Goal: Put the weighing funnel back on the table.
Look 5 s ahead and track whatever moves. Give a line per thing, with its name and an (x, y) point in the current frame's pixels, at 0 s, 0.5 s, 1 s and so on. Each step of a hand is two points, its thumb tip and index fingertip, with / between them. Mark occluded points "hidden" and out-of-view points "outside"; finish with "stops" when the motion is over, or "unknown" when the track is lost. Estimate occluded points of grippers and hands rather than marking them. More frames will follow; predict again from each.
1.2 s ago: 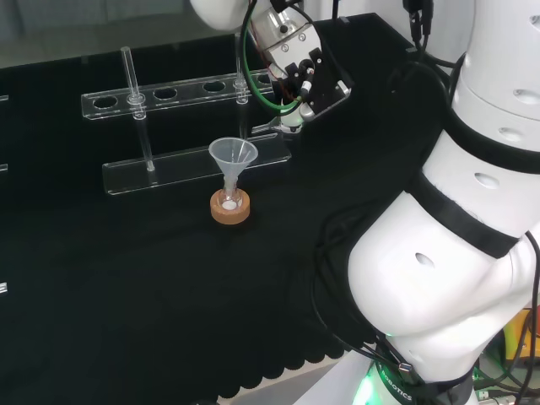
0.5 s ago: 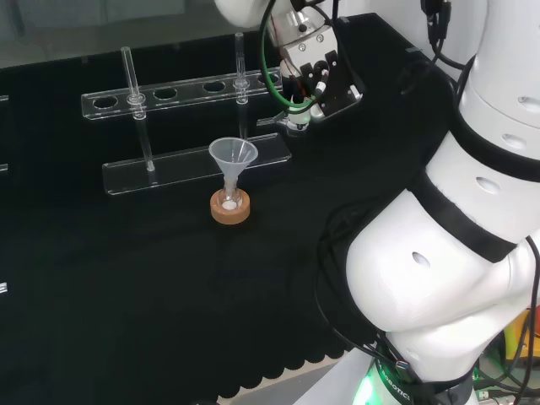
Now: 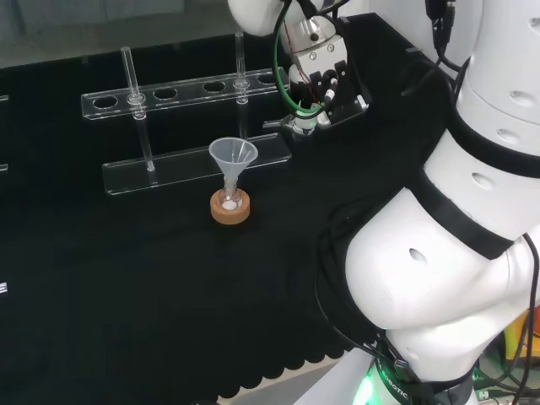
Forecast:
glass weighing funnel: (289, 125) (297, 143) (303, 157) (303, 163) (301, 167) (299, 168) (299, 171) (300, 174) (301, 177) stops
robot hand: (301, 138)/(300, 121) (308, 153)/(307, 138) (313, 166)/(312, 152) (313, 173)/(312, 158) (311, 176)/(310, 161) (309, 178)/(308, 163) (309, 180)/(309, 166) (309, 183)/(309, 168) (310, 185)/(310, 171) (308, 181)/(313, 172) (305, 175)/(315, 170)

